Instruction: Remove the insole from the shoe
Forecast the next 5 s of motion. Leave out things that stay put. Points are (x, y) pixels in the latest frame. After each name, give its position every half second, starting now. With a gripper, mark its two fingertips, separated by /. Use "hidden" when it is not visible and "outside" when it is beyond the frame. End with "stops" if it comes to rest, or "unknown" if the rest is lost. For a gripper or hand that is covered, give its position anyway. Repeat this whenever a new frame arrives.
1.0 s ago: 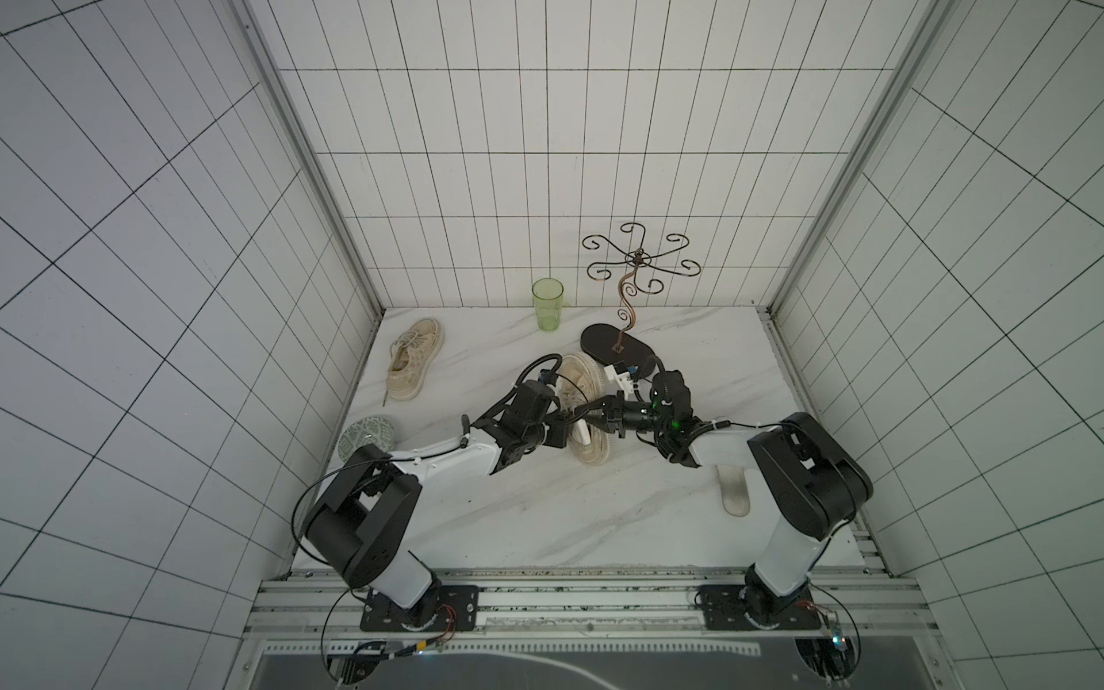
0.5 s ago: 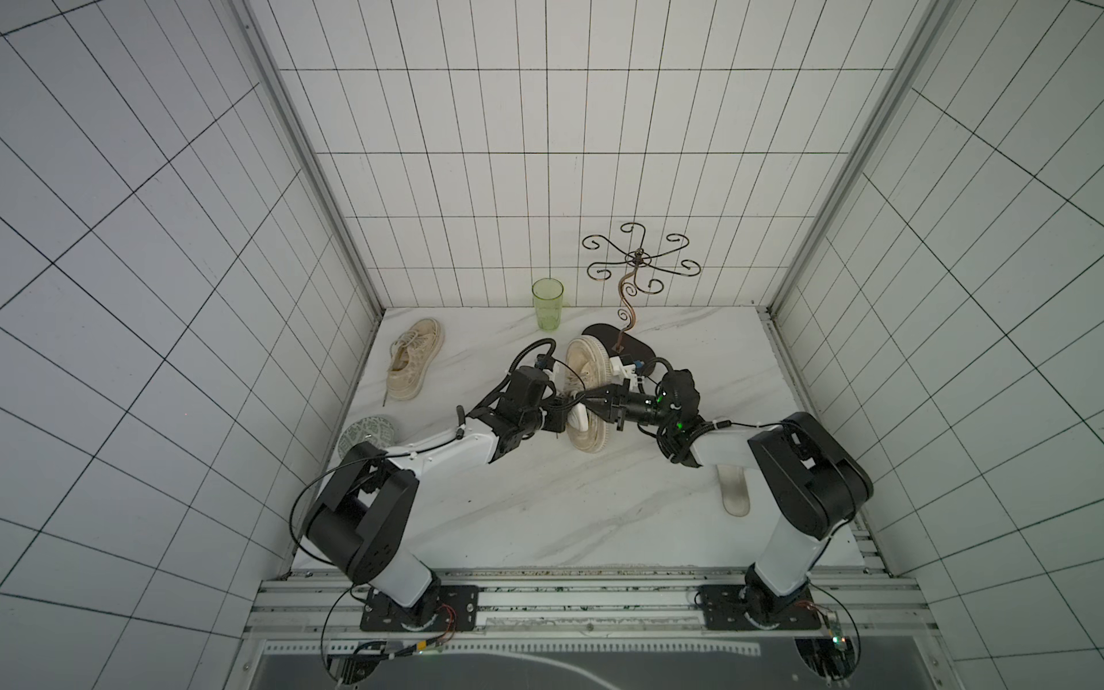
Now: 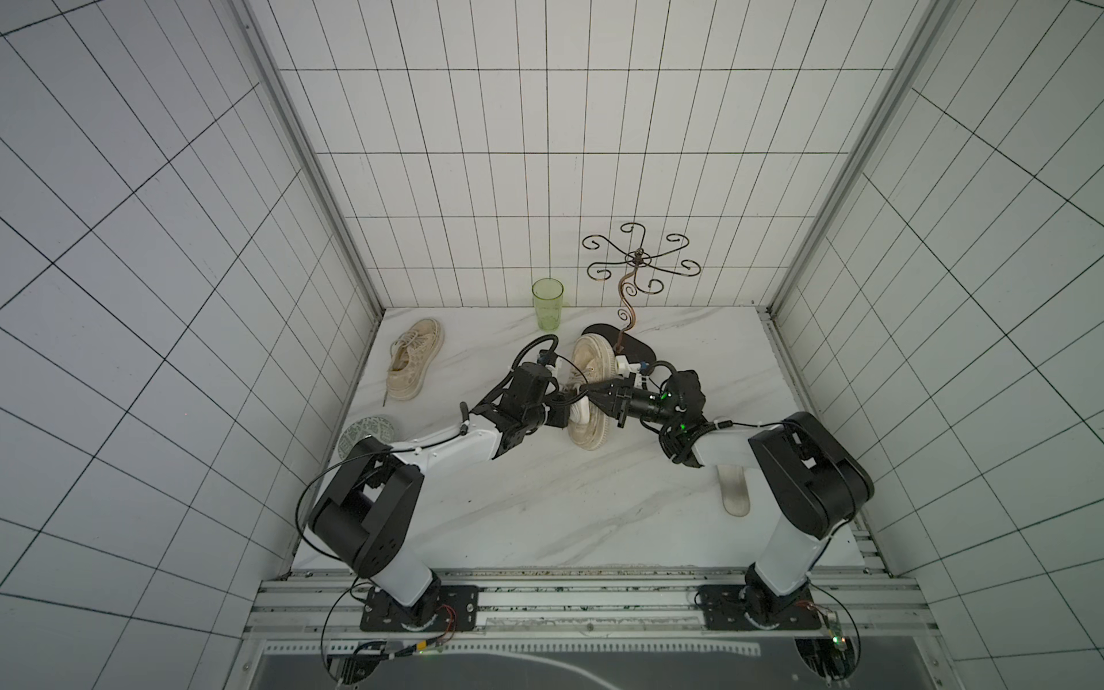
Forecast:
beige lace-up sneaker: (592, 392) (593, 393) (595, 390) (602, 387) (600, 380) (595, 397) (589, 413) (579, 432) (564, 446) (551, 461) (552, 467)
white insole: (588, 393) (590, 393) (593, 392) (600, 388) (600, 385) (596, 405) (593, 427) (590, 450) (577, 458) (568, 466) (571, 470)
robot's left gripper: (566, 401)/(566, 401) (567, 404)/(567, 404) (570, 407)/(571, 407) (577, 405)/(577, 405) (573, 389)/(574, 390) (572, 404)/(573, 404) (566, 430)/(566, 430) (555, 427)/(556, 427) (549, 432)/(550, 432) (535, 448)/(535, 448) (538, 448)/(538, 448)
robot's right gripper: (578, 387)/(578, 388) (581, 387)/(581, 388) (589, 385)/(589, 386) (593, 384)/(593, 385) (595, 382)/(595, 383) (590, 396)/(589, 397) (586, 446)/(586, 446) (586, 457)/(587, 456) (569, 463)/(570, 463) (554, 474)/(555, 474) (569, 478)/(570, 478)

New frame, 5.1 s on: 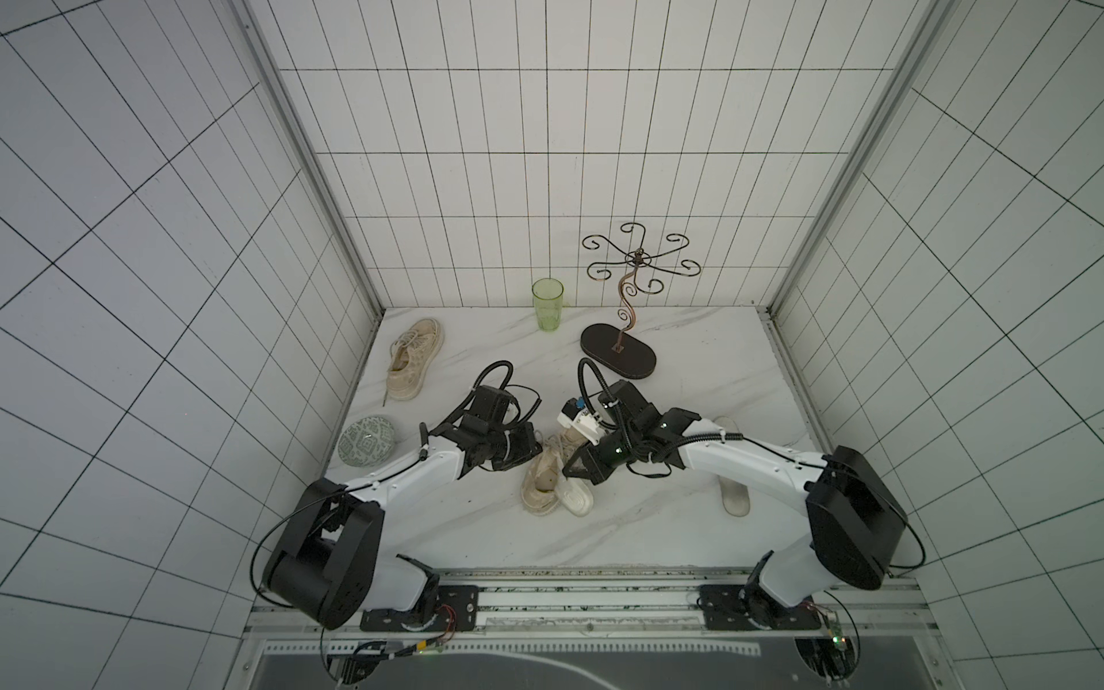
beige lace-up sneaker: (554, 467) (520, 438) (488, 412) (481, 387) (487, 360) (476, 361) stops
white insole: (573, 471) (565, 492) (559, 509) (609, 451) (662, 419) (732, 418) (770, 432) (768, 456) stops
robot's left gripper: (539, 447)/(539, 447) (536, 442)/(537, 442) (492, 409)/(492, 409) (483, 376)/(484, 376) (485, 348)/(486, 348) (450, 356)/(456, 356) (437, 349)/(459, 345) (454, 347)/(475, 342) (455, 343)/(477, 339) (420, 383)/(459, 377) (420, 398)/(460, 394)
robot's right gripper: (564, 477)/(565, 477) (551, 477)/(551, 477) (573, 517)/(573, 516) (616, 456)/(617, 456) (663, 428)/(664, 428) (753, 416)/(754, 416) (766, 443)/(768, 443) (762, 467)/(763, 466) (750, 463)/(785, 451) (735, 384)/(786, 385) (713, 414)/(756, 417)

